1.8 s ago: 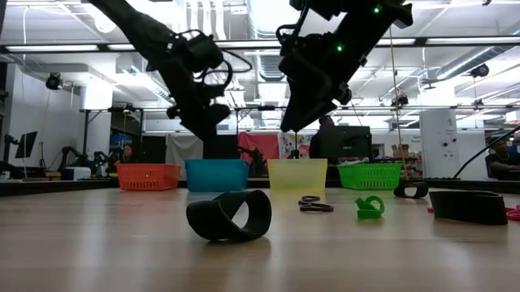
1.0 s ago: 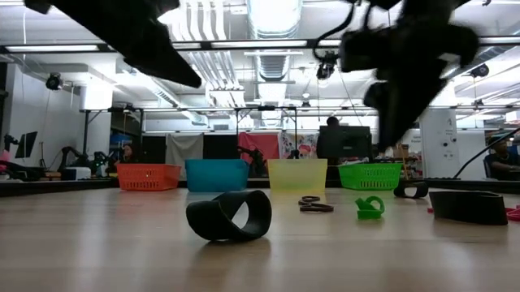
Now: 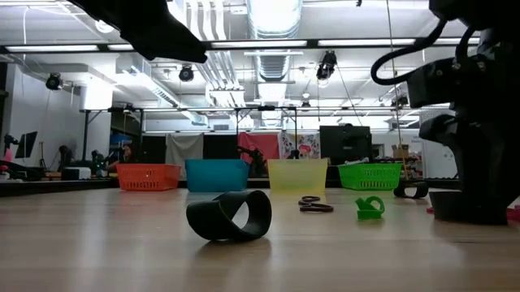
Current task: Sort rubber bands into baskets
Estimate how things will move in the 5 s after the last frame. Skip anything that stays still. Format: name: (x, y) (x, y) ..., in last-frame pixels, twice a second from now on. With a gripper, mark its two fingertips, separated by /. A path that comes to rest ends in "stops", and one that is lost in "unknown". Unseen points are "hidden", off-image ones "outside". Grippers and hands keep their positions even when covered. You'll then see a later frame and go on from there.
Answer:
thin red rubber band: (476, 213) (474, 210) (457, 209) (457, 209) (457, 209) (457, 209) (457, 209) (457, 209) (457, 209) (444, 208) (444, 208)
thin red rubber band: (513, 214) (513, 213) (502, 212) (502, 212) (502, 212) (502, 212) (502, 212) (502, 212) (502, 212) (492, 212) (492, 212)
robot's left gripper: (205, 58)/(204, 52) (206, 55)/(207, 46) (209, 49)/(210, 38) (208, 50)/(211, 37) (208, 49)/(211, 37) (209, 48)/(211, 37) (212, 64)/(214, 56) (217, 61)/(219, 56) (218, 58)/(220, 53) (222, 49)/(225, 43) (222, 49)/(225, 41)
robot's right gripper: (496, 208)/(474, 205) (486, 217)/(483, 217) (393, 165)/(393, 165) (345, 117)/(345, 117) (475, 118)/(475, 118) outside outside (453, 193)/(435, 188) (450, 232)/(442, 227) (372, 157)/(372, 157) (393, 173)/(391, 172)

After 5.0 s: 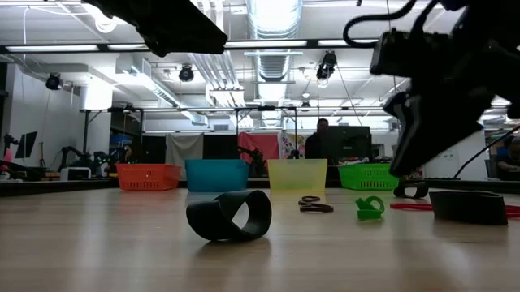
thin red rubber band: (444, 208) (442, 208) (440, 208) (376, 160) (311, 89) (270, 41) (245, 62) (221, 13) (200, 35) (184, 56) (184, 70)
thin red rubber band: (492, 212) (492, 212) (492, 212) (416, 184) (391, 201) (389, 207) stops
robot's left gripper: (222, 49)/(225, 41) (221, 51)/(224, 44) (221, 56)/(225, 49) (232, 55)/(236, 48) (232, 46)/(235, 37) (234, 37)/(241, 24) (240, 33)/(244, 12) (230, 52)/(232, 39) (226, 35)/(226, 34) outside (187, 23)/(187, 23)
robot's right gripper: (393, 173)/(391, 172) (416, 225)/(404, 212) (412, 239)/(412, 239) (349, 142)/(349, 142) (293, 50)/(293, 50) (261, 4)/(261, 4) outside outside (223, 17)/(223, 17) (225, 36)/(227, 43) (225, 39)/(229, 50)

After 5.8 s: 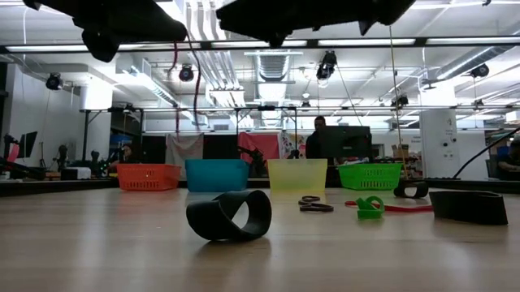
thin red rubber band: (185, 91) (175, 96) (183, 95) (193, 96) (181, 92) (175, 96) (189, 88) (202, 80) (221, 102) (259, 129) (349, 147)
robot's left gripper: (185, 34)/(185, 34) (182, 46)/(182, 46) (188, 45)/(188, 45) (190, 54)/(190, 54) (180, 45)/(180, 45) (175, 51)/(175, 51) (198, 38)/(198, 38) (200, 40)/(200, 40) (198, 46)/(200, 44) (193, 60)/(203, 57) (186, 85)/(195, 84)
robot's right gripper: (220, 19)/(223, 27) (229, 25)/(231, 30) (243, 73)/(244, 76) (245, 69)/(245, 73) (243, 61)/(242, 66) (240, 45)/(239, 63) (194, 57)/(203, 73) (177, 56)/(182, 63) (197, 74)/(197, 74) (258, 106)/(258, 106) (351, 138)/(351, 138)

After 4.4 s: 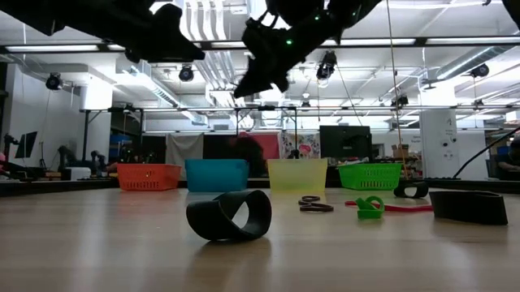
thin red rubber band: (237, 126) (345, 144) (362, 159) hidden hidden hidden hidden hidden hidden hidden hidden
wide black rubber band: (411, 190) (411, 190) (411, 190) (411, 190) (411, 190) (411, 190) (411, 190) (391, 181) (299, 119) (241, 104) (229, 140)
robot's left gripper: (193, 58)/(203, 56) (188, 80)/(197, 78) (182, 92)/(192, 91) (184, 96)/(193, 92) (190, 109)/(192, 104) (193, 109)/(195, 106) (208, 80)/(209, 78) (215, 68)/(216, 68) (221, 68)/(220, 66) (194, 32)/(194, 19) (188, 42)/(188, 26)
robot's right gripper: (235, 94)/(235, 94) (342, 132)/(342, 132) (363, 151)/(363, 150) (360, 150)/(365, 149) (333, 117)/(337, 120) (394, 139)/(400, 142) (406, 187)/(416, 187) (413, 193)/(414, 193) (274, 113)/(274, 113) (233, 114)/(233, 114) (221, 133)/(224, 134)

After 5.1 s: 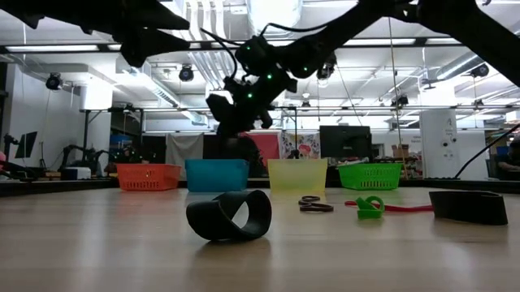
thin red rubber band: (389, 207) (389, 207) (389, 207) (389, 207) (389, 207) (390, 207) (391, 207) (388, 207) (370, 185) (300, 109) (310, 94)
robot's left gripper: (188, 44)/(189, 28) (178, 66)/(177, 50) (187, 80)/(183, 69) (187, 58)/(179, 51) (184, 62)/(177, 55) (187, 70)/(184, 67) (190, 80)/(188, 80) (197, 76)/(195, 76) (205, 65)/(205, 63) (221, 38)/(217, 30) (219, 36)/(218, 31)
robot's right gripper: (221, 132)/(226, 133) (239, 121)/(245, 124) (325, 47)/(320, 57) (314, 97)/(310, 101) (348, 147)/(342, 148) (375, 169)/(367, 170) (362, 206)/(355, 202) (362, 241)/(362, 241) (321, 144)/(321, 144) (296, 57)/(296, 57) (308, 31)/(308, 31)

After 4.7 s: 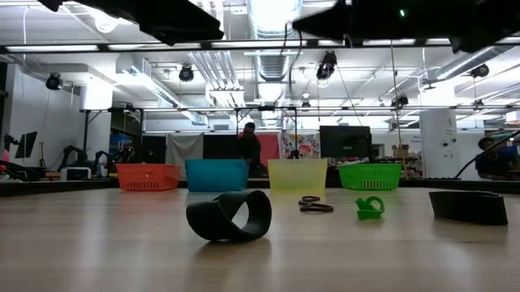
thin red rubber band: (284, 71) (327, 109) (344, 131) (357, 149) hidden hidden hidden hidden hidden hidden hidden
robot's left gripper: (221, 35)/(218, 27) (217, 39)/(218, 36) (218, 38)/(219, 34) (218, 38)/(219, 34) (215, 47)/(217, 42) (210, 59)/(211, 56) (205, 66)/(202, 62) (198, 77)/(193, 76) (191, 89)/(187, 85) (190, 78)/(188, 72) (192, 72)/(190, 65)
robot's right gripper: (292, 27)/(292, 27) (330, 60)/(330, 60) (355, 111)/(355, 111) (358, 128)/(359, 127) (344, 130)/(350, 130) (332, 90)/(329, 98) (343, 87)/(340, 95) (356, 120)/(348, 126) (466, 152)/(455, 153) (448, 147)/(460, 154) (456, 199)/(473, 206)

